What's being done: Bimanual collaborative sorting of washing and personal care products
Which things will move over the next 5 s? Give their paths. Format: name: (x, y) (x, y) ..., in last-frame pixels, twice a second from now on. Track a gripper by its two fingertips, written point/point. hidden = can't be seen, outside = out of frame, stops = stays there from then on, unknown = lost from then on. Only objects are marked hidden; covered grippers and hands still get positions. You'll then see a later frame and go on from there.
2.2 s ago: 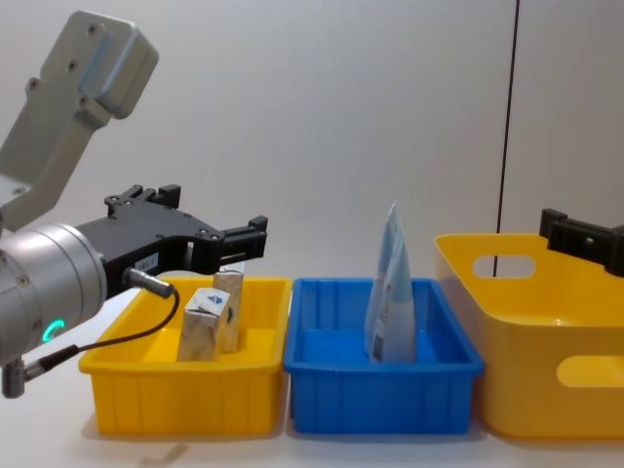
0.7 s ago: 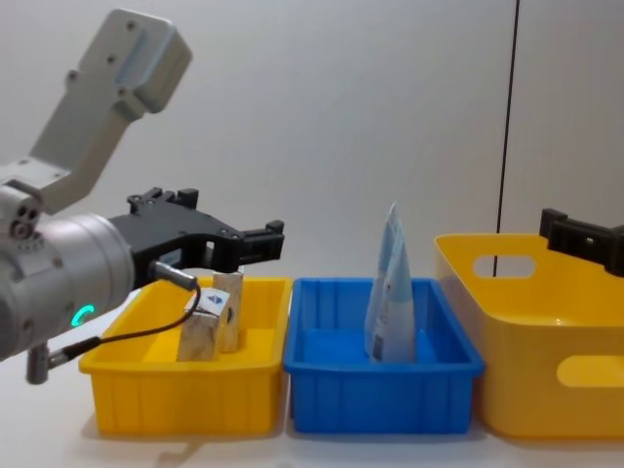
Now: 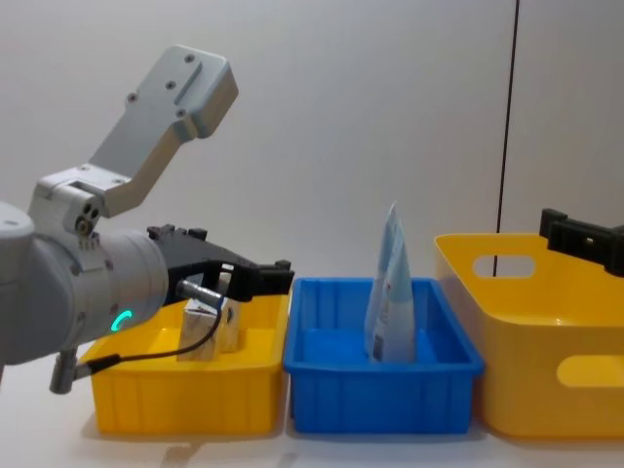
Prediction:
white leaf-patterned soap box: (204, 329) (204, 329) (204, 329) (204, 329) (204, 329) (204, 329) (204, 329) (202, 327) (196, 310) (185, 282) (175, 254)
left gripper: (199, 242)/(285, 277) (181, 270)/(268, 308) (178, 284)/(263, 322) (175, 290)/(259, 324) (173, 297)/(256, 328) (171, 304)/(252, 334) (170, 310)/(249, 339) (184, 320)/(233, 339) (183, 303)/(220, 319) (172, 269)/(208, 284) (161, 234)/(196, 250)

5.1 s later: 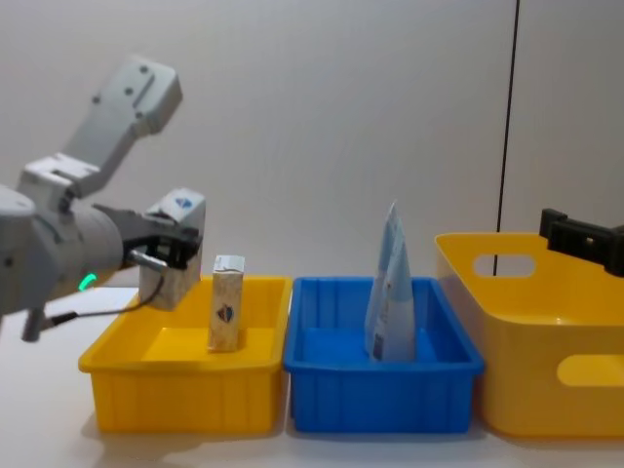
white leaf-patterned soap box: (173, 249) (191, 207) (212, 181) (239, 188) (270, 206) (300, 225) (330, 244) (341, 254) (345, 259) stops
left gripper: (159, 227)/(194, 243) (175, 182)/(210, 197) (199, 153)/(230, 169) (235, 153)/(256, 175) (270, 167)/(287, 191) (300, 184)/(315, 211) (330, 202)/(343, 230) (340, 212)/(355, 240) (344, 216)/(360, 245) stops
right gripper: (544, 223)/(622, 207) (544, 223)/(622, 207) (544, 223)/(622, 207) (544, 223)/(622, 207) (544, 223)/(622, 207) (544, 223)/(622, 207) (544, 223)/(622, 207) (542, 214)/(622, 200) (535, 167)/(615, 161) (527, 112)/(597, 113) (513, 108)/(560, 106)

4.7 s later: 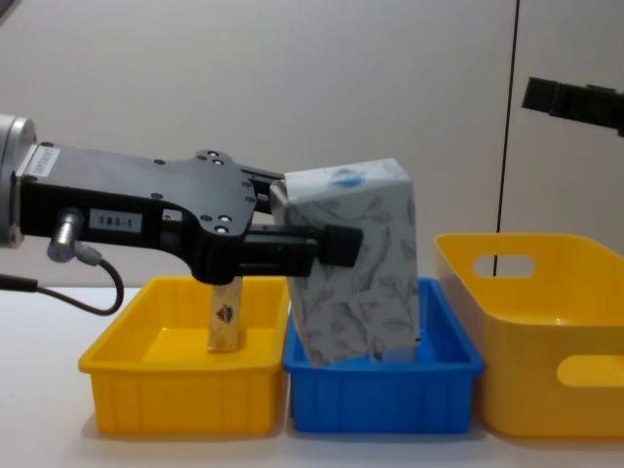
right gripper: (526, 94)/(588, 97) (505, 117)/(541, 111) (503, 172)/(514, 153) (500, 202)/(496, 177) (489, 226)/(475, 196) (485, 249)/(460, 215) (481, 278)/(448, 234) (453, 290)/(425, 230) (420, 285)/(399, 217) (405, 291)/(383, 220) (386, 298)/(365, 230)

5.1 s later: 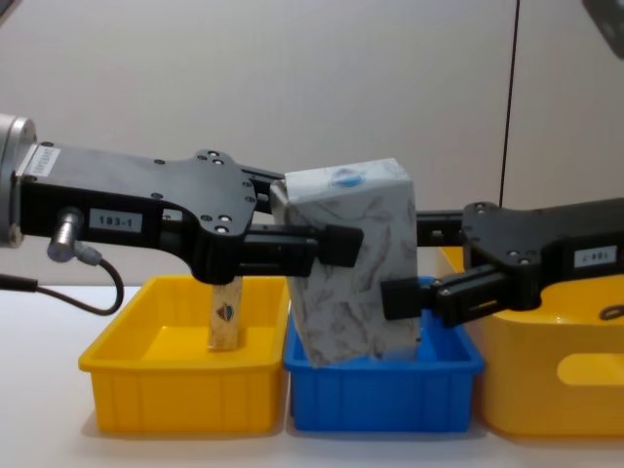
white leaf-patterned soap box: (347, 261) (347, 261) (347, 261) (347, 259) (351, 252) (379, 235) (438, 208) (496, 176) (536, 158) (562, 152) (577, 149)
left gripper: (346, 217)/(362, 247) (346, 217)/(362, 247) (346, 217)/(361, 246) (345, 214)/(363, 249) (340, 204)/(367, 257) (332, 193)/(369, 269) stops
right gripper: (382, 299)/(362, 232) (362, 307)/(345, 242) (346, 304)/(338, 256) (339, 301)/(337, 269) (342, 292)/(341, 261) (369, 274)/(367, 244) (423, 248)/(423, 221) (474, 214)/(478, 192) (510, 191)/(520, 174) (534, 180)/(551, 165) (551, 174)/(573, 161)

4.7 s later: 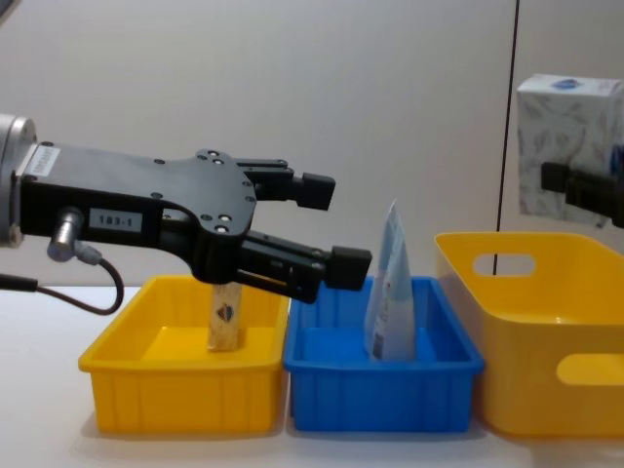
white leaf-patterned soap box: (570, 150) (582, 148) (591, 139) (569, 133) (551, 131) (546, 146) (539, 158) (533, 170) (541, 257) (551, 341) (551, 341)
right gripper: (542, 176)/(562, 162) (557, 172)/(581, 160) (569, 164)/(600, 154) (550, 158)/(581, 149) (535, 156)/(566, 148) (531, 171)/(562, 163) (524, 183)/(555, 175) (516, 195)/(548, 186) (508, 190)/(566, 175) (500, 177)/(585, 157) (498, 150)/(591, 138)

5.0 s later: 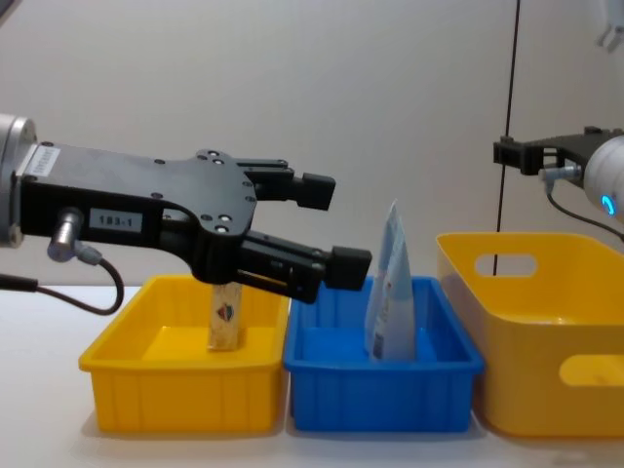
blue and white refill pouch: (393, 296) (393, 296) (393, 296) (393, 296) (393, 296) (393, 296) (393, 296) (393, 296) (393, 296) (393, 291) (392, 277)
right gripper: (498, 150)/(591, 138) (492, 153)/(596, 147) (469, 176)/(573, 170) (444, 198)/(547, 190) (412, 215)/(506, 200) (383, 233)/(470, 212) (369, 250)/(453, 230) (357, 256)/(439, 236) (358, 253)/(428, 237) (370, 246)/(420, 234) (373, 231)/(411, 221)

